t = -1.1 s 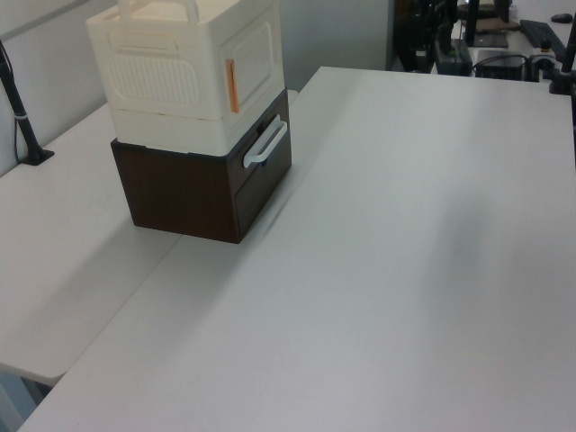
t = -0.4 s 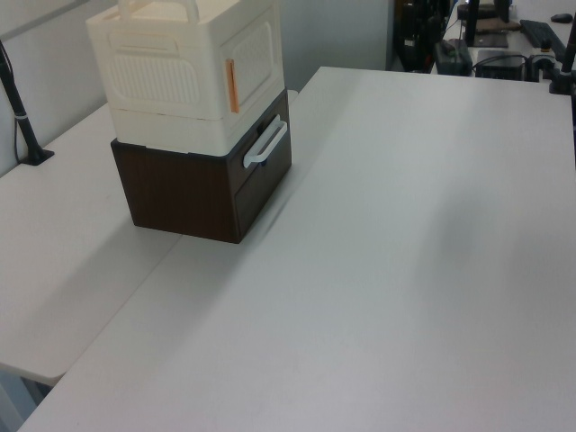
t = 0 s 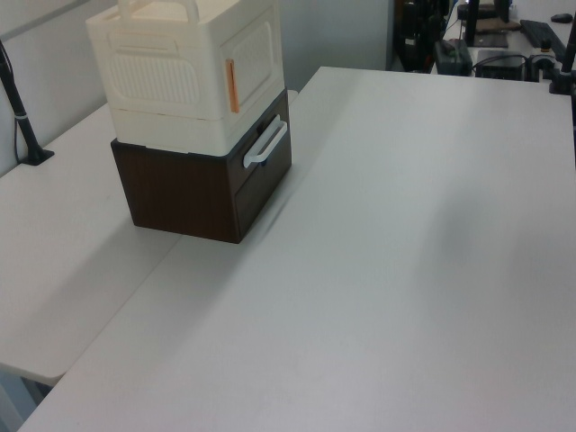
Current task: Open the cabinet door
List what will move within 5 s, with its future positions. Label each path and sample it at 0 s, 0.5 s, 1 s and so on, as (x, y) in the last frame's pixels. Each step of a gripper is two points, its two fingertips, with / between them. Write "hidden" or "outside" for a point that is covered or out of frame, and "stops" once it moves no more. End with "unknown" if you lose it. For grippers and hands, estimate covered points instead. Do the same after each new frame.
gripper: (435, 41)/(414, 56) (423, 50)/(408, 64) (350, 66)/(337, 76) (273, 70)/(256, 81) (251, 73)/(234, 84) (243, 78)/(231, 87) (240, 75)/(230, 85) (237, 79)/(227, 89) (236, 72)/(227, 82) (235, 69)/(227, 79) (232, 75)/(228, 79)

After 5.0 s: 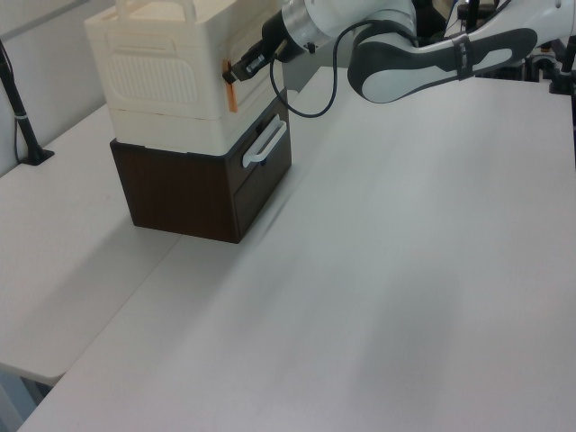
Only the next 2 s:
cream cabinet door with orange handle: (248, 61) (254, 63) (276, 62) (321, 52) (334, 39)
gripper: (232, 75)/(228, 79) (243, 74)/(240, 77) (287, 69)/(284, 72) (414, 44)/(405, 51) (451, 40)/(436, 54)

